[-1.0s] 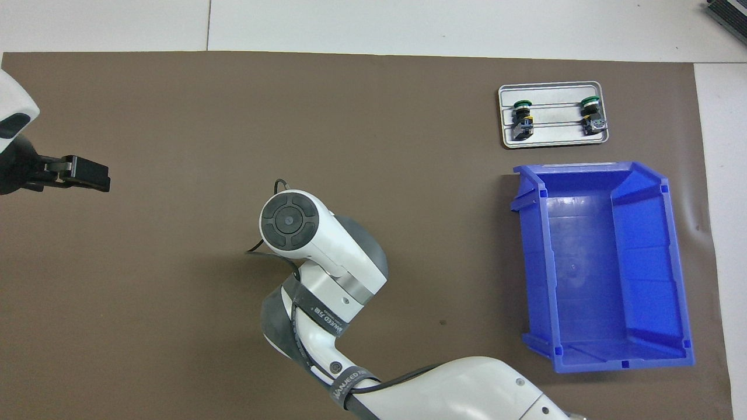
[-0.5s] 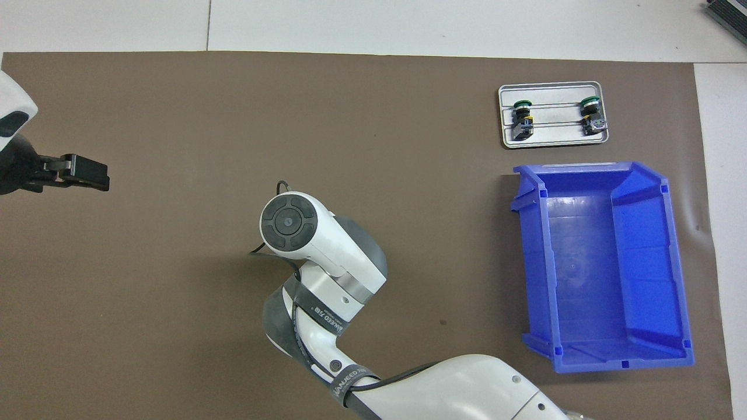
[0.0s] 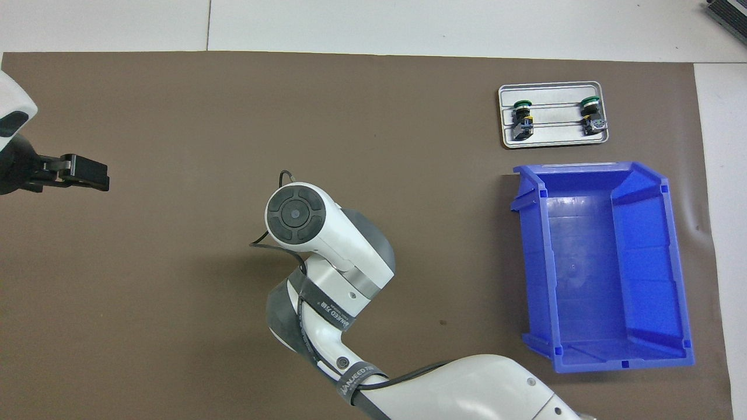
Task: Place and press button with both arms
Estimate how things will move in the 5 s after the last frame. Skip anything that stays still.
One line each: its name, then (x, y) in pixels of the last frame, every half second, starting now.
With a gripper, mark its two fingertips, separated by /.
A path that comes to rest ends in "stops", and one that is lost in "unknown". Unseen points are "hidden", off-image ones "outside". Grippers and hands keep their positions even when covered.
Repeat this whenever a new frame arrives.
green push button: hidden hidden (473, 178) (536, 182) (568, 188) (571, 194) (573, 201) stops
robot's right gripper: (328, 235)/(322, 221) (386, 211)/(377, 196) (464, 200)/(450, 188) (553, 185)/(534, 177) (603, 188)/(585, 185) (596, 200)/(580, 200) (586, 202)/(570, 204) (584, 202)/(568, 203) (598, 199)/(559, 201) (634, 195)/(587, 190) (693, 181)/(635, 174)

